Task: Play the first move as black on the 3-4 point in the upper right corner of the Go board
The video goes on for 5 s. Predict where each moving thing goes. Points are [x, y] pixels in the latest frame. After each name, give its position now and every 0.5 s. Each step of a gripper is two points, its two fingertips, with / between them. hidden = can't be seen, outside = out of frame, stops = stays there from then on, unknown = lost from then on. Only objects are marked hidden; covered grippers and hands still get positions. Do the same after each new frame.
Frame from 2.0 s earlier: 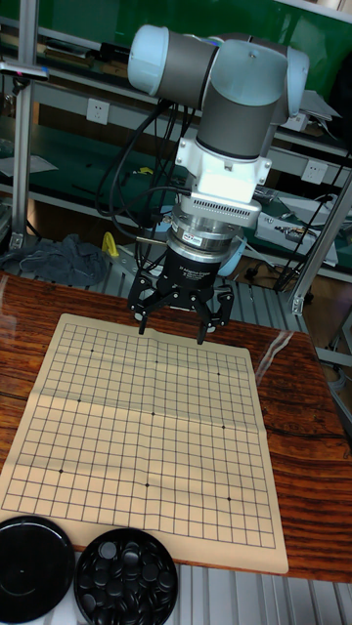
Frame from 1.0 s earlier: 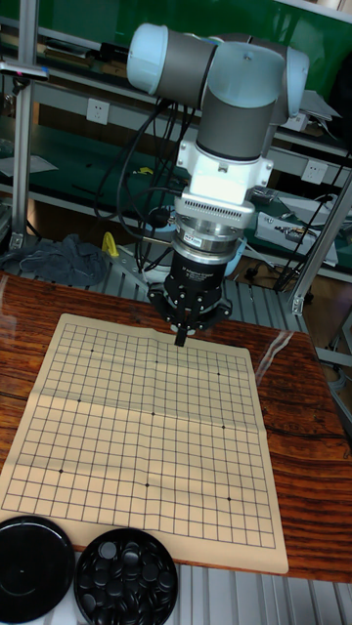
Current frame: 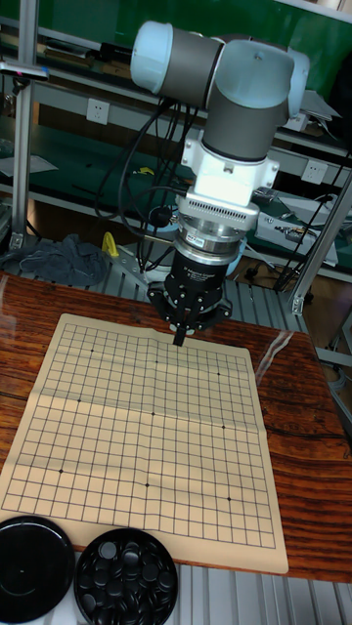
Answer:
black two-finger gripper: [175, 344]/[180, 345] [179, 356]/[184, 357] [171, 364]/[176, 365] [157, 384]/[163, 385] [151, 410]/[161, 411] [146, 436]/[158, 437] [146, 433]/[159, 434] [149, 422]/[161, 423] [174, 419]/[184, 420] [184, 424]/[194, 425] [194, 430]/[204, 431]

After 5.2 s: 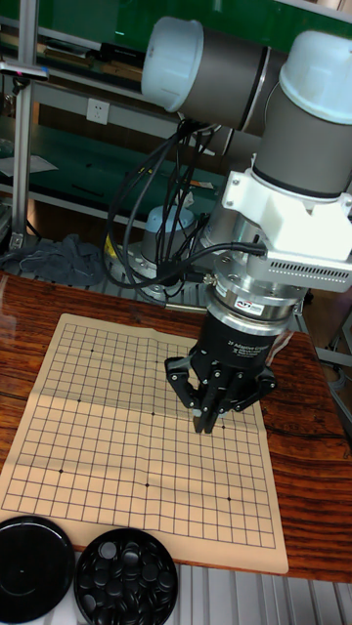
black two-finger gripper: [198, 432]/[208, 433] [198, 431]/[213, 433] [196, 433]/[217, 435] [185, 442]/[211, 446] [167, 463]/[195, 466] [155, 482]/[183, 483] [151, 494]/[179, 494] [147, 507]/[174, 505] [138, 517]/[165, 514] [126, 525]/[153, 523] [124, 541]/[151, 538]

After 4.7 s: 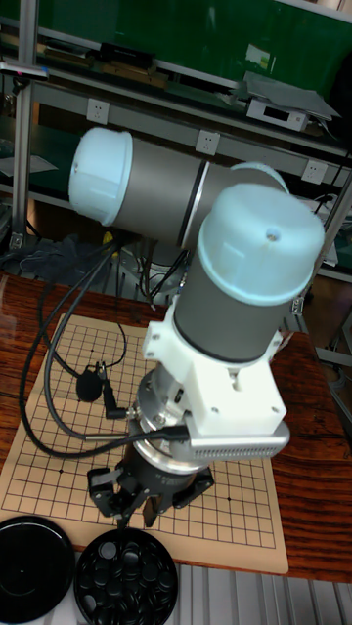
black two-finger gripper: [122, 529]/[149, 526] [126, 549]/[153, 546] [131, 567]/[157, 562] [138, 579]/[163, 574] [145, 591]/[169, 586] [147, 597]/[171, 592] [143, 594]/[168, 589] [143, 597]/[168, 592] [144, 600]/[168, 595] [147, 602]/[165, 598] [151, 603]/[162, 601]

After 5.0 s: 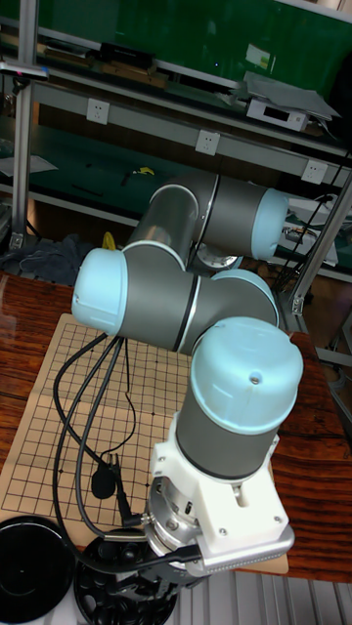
black Go stone: [155, 599] [160, 596] [167, 589] [176, 577] [184, 567] [195, 557] [202, 551] [211, 546] [206, 550] [200, 554] [199, 550]
black two-finger gripper: [151, 603]/[162, 601] [157, 600]/[166, 598] [164, 593]/[172, 591] [173, 580]/[181, 579] [180, 570]/[189, 569] [191, 560]/[200, 559] [199, 555]/[207, 554] [207, 549]/[216, 548] [202, 552]/[211, 552] [197, 556]/[205, 556] [195, 553]/[204, 553]

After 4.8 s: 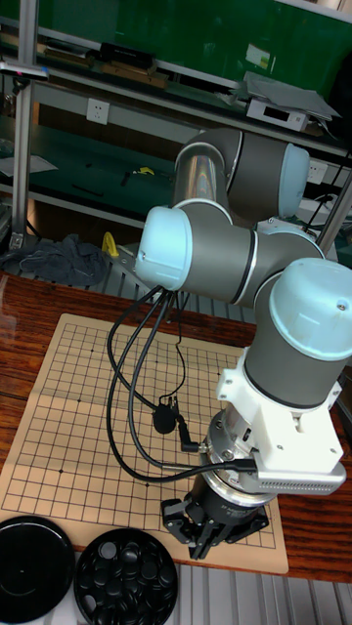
black Go stone: [197, 556] [200, 542] [203, 529] [209, 521] [215, 515] [222, 509] [222, 505] [214, 499] [199, 493] [187, 488] [185, 489]
black two-finger gripper: [194, 559]/[202, 559] [197, 545]/[205, 545] [200, 532]/[208, 532] [206, 524]/[213, 524] [212, 518]/[220, 518] [219, 511]/[226, 512] [219, 507]/[226, 508] [211, 502]/[218, 502] [196, 495]/[203, 496] [184, 490]/[191, 492] [183, 491]/[190, 492]

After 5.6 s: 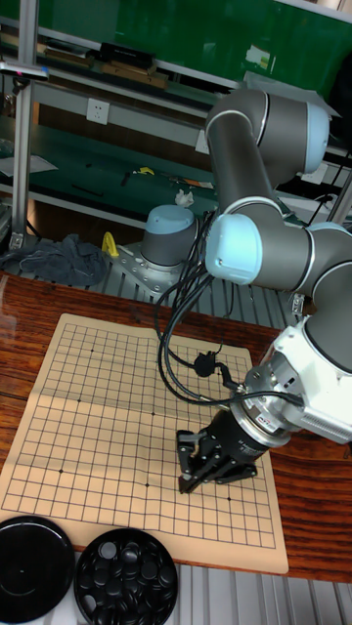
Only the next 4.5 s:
black Go stone: [184, 489] [177, 495] [170, 501] [173, 505] [192, 506] [207, 508] [217, 510] [222, 510] [224, 509] [226, 508]
black two-finger gripper: [181, 492]/[188, 493] [176, 499]/[182, 498] [170, 505]/[176, 504] [173, 510]/[180, 508] [191, 511]/[198, 509] [206, 513]/[213, 511] [216, 515]/[223, 513] [221, 515]/[228, 514] [224, 514]/[230, 513] [225, 513]/[232, 512]

